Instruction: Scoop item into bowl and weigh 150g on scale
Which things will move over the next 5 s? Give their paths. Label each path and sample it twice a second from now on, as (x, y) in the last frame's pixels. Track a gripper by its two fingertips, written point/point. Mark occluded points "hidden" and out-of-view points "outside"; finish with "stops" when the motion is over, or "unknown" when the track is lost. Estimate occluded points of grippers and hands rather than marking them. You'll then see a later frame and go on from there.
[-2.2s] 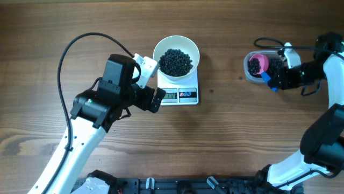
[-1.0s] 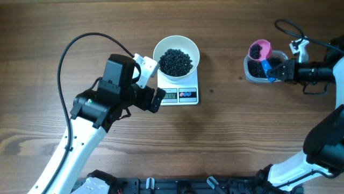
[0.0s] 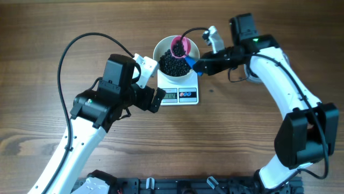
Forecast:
pink scoop with blue handle: (183, 51) (182, 45) (189, 34) (180, 46) (178, 46) (259, 26) (268, 46) (274, 53) (285, 58) (286, 58) (282, 58)
right gripper: (193, 68)/(195, 65) (193, 63)/(196, 59) (196, 58)/(199, 55) (192, 65)/(196, 62) (193, 63)/(196, 60) (263, 49)/(266, 46) (273, 62)/(276, 59) (278, 67)/(281, 64) (284, 71)/(288, 68) (284, 70)/(288, 68) (280, 71)/(283, 69)

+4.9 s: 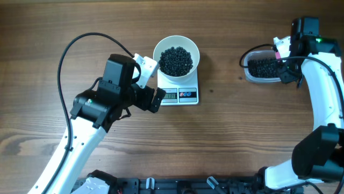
pink scoop with blue handle: (282, 57) (280, 59) (278, 60) (276, 61) (274, 62) (271, 64) (267, 64) (261, 65) (258, 68) stops
right gripper: (280, 71)/(284, 68) (278, 73)/(282, 71) (275, 74)/(279, 72) (273, 75)/(277, 73) (271, 76)/(275, 74) (269, 78)/(273, 75) (266, 77)/(270, 75) (263, 77)/(266, 74) (260, 79)/(263, 76) stops

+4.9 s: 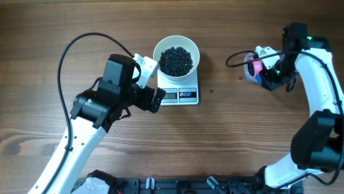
pink scoop with blue handle: (257, 69) (259, 69) (266, 67) (275, 58) (239, 36) (211, 41) (183, 46) (183, 45) (178, 47) (180, 45) (236, 24)
right gripper: (260, 80)/(263, 78) (264, 84)/(267, 80) (273, 82)/(274, 79) (279, 78)/(281, 75) (245, 58)/(246, 56) (219, 61)/(221, 58) (193, 64)/(196, 60) (192, 65)/(196, 62) (189, 67)/(193, 64) (192, 65)/(196, 62) (242, 48)/(245, 46)

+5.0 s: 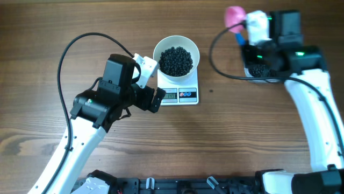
pink scoop with blue handle: (236, 24) (259, 43) (272, 60) (266, 68) (260, 69) (258, 70) (251, 60) (244, 51) (234, 43) (214, 43) (194, 43)
right gripper: (242, 48)/(245, 46) (262, 62)/(266, 59) (273, 73)/(277, 71) (268, 78)/(272, 76) (264, 79)/(267, 77) (263, 80)/(266, 77) (257, 75)/(259, 72) (251, 70)/(252, 67) (243, 65)/(244, 62) (226, 63)/(227, 60) (209, 61)/(211, 57)

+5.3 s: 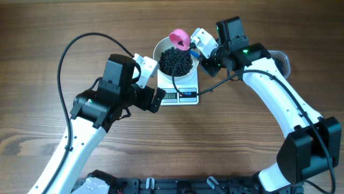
pink scoop with blue handle: (182, 43) (182, 43) (182, 44) (181, 45) (181, 48) (181, 46) (216, 46) (273, 48) (263, 69) (266, 71) (266, 71)
right gripper: (199, 59)/(201, 56) (199, 60)/(201, 57) (198, 61)/(200, 57) (198, 61)/(200, 58) (197, 64)/(199, 60) (196, 63)/(199, 59) (227, 63)/(229, 60) (277, 65)/(279, 62) (263, 83)/(264, 78) (260, 87)/(261, 77) (274, 103)/(275, 81)

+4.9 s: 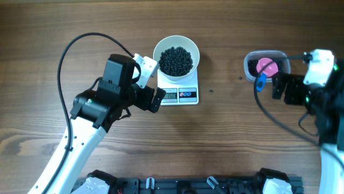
left gripper: (163, 91)/(139, 66) (163, 91)/(139, 66) (163, 91)/(139, 66) (163, 91)/(139, 66) (163, 91)/(139, 66) (163, 91)/(139, 66) (163, 91)/(139, 66) (163, 91)/(139, 66) (163, 90)/(139, 66) (155, 93)/(124, 74) (138, 105)/(94, 96)
right gripper: (275, 98)/(276, 75) (271, 124)/(273, 101) (271, 113)/(274, 87) (255, 100)/(278, 89) (247, 97)/(280, 94) (248, 99)/(281, 96) stops

